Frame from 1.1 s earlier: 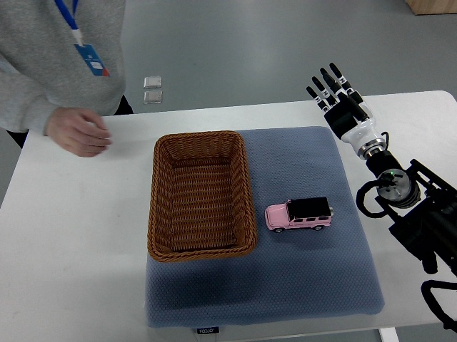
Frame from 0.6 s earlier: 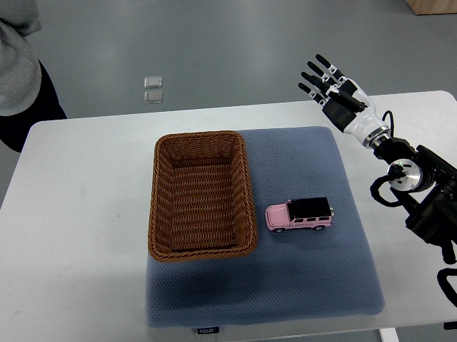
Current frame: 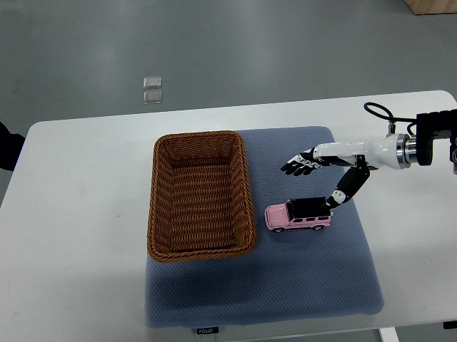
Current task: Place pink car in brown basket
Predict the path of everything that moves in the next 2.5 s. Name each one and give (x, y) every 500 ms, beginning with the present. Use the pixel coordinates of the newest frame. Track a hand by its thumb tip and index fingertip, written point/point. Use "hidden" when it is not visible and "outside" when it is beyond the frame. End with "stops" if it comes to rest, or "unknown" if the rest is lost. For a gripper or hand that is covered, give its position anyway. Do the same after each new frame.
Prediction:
pink toy car: (298, 214) (298, 214) (305, 182) (312, 149) (254, 143) (200, 189)
black and white robot hand: (325, 207)/(282, 170) (312, 231)/(278, 190) (320, 196)/(291, 160) (327, 161)/(303, 130) (270, 153)/(245, 125) (214, 197)/(191, 173)

